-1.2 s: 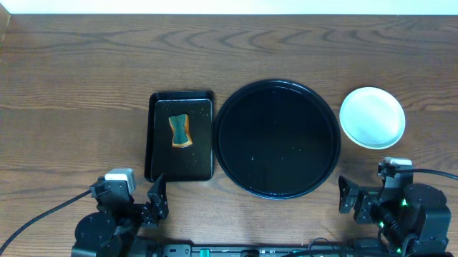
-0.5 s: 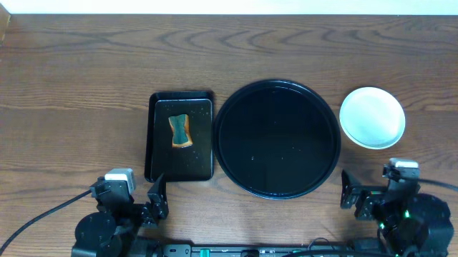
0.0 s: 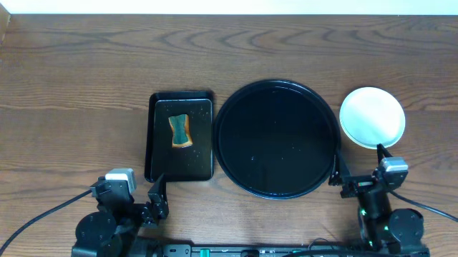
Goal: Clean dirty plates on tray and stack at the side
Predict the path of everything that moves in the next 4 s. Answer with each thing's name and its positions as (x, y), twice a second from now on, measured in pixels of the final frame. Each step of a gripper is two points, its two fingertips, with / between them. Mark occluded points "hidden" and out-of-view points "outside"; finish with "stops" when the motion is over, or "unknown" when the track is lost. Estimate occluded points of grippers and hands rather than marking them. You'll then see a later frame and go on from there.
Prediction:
robot's left gripper: (129, 176)/(162, 176) (129, 176)/(162, 176) (129, 176)/(162, 176) (129, 176)/(162, 177) (122, 179)/(153, 173) (120, 146)/(150, 142) (123, 149)/(152, 145) stops
robot's right gripper: (337, 148)/(377, 145) (325, 150)/(364, 143) stops

